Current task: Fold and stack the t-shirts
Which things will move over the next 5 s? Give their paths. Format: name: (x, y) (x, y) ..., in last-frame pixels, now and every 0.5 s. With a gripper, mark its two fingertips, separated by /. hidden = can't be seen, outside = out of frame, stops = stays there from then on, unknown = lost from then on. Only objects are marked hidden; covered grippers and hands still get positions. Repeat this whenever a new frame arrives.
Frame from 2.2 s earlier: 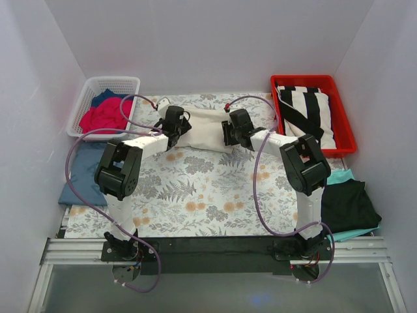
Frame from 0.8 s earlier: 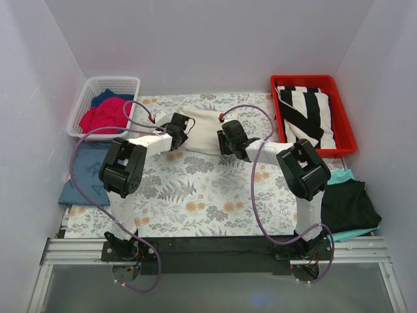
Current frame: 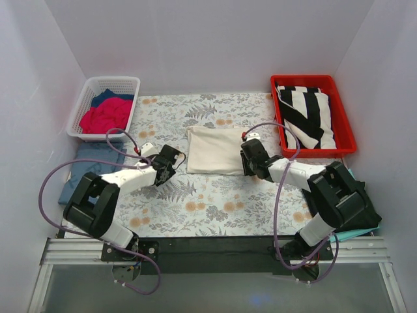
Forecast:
cream t-shirt: (219, 151) (220, 153) (220, 153) (221, 152) (222, 149) (221, 149) (221, 149) (221, 149) (218, 149) (221, 153) (234, 165)
robot's left gripper: (163, 177)/(165, 170) (173, 157)/(175, 150) (197, 136)/(201, 129) (199, 133)/(203, 127) (195, 133)/(199, 126) (190, 133)/(193, 126) (186, 122)/(190, 115) (173, 129)/(177, 121) (165, 128)/(168, 119) (161, 132)/(164, 123) (159, 138)/(162, 129)
robot's right gripper: (246, 168)/(253, 167) (242, 155)/(251, 153) (237, 145)/(246, 143) (239, 138)/(248, 136) (236, 132)/(244, 130) (237, 129)/(247, 127) (238, 133)/(255, 128) (237, 146)/(251, 142) (231, 145)/(242, 142) (237, 146)/(237, 146) (260, 167)/(260, 167)

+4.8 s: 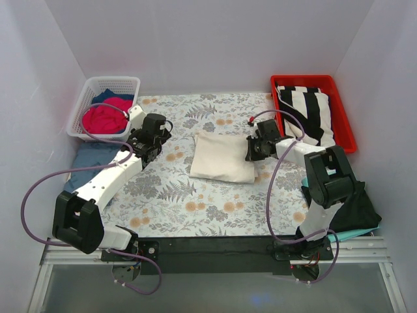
cream t-shirt: (223, 157) (250, 177) (265, 181) (284, 183) (303, 184) (318, 185) (329, 185) (332, 186) stops
robot's left gripper: (159, 137)/(162, 127) (159, 139)/(162, 129) (162, 139)/(165, 130) (167, 137)/(169, 128) (171, 138)/(174, 129) (174, 140)/(177, 131) (176, 139)/(179, 130) (177, 137)/(180, 129) (178, 139)/(181, 131) (177, 144)/(182, 134) (176, 155)/(183, 143)
robot's right gripper: (248, 158)/(248, 158) (275, 180)/(275, 180) (291, 182)/(291, 182) (314, 175)/(315, 175) (330, 177)/(330, 177) (347, 179)/(347, 179) (363, 174)/(363, 174) (363, 179)/(383, 182) (347, 164)/(373, 169) (301, 133)/(326, 136) (251, 158)/(272, 153)

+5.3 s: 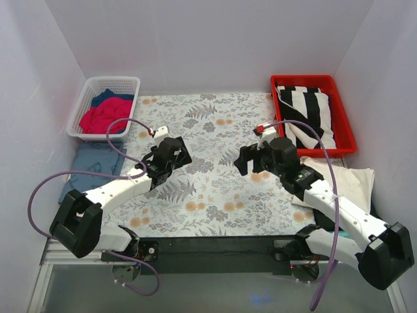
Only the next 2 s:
robot's right gripper: (235, 162)/(254, 154) (217, 167)/(235, 157) stops

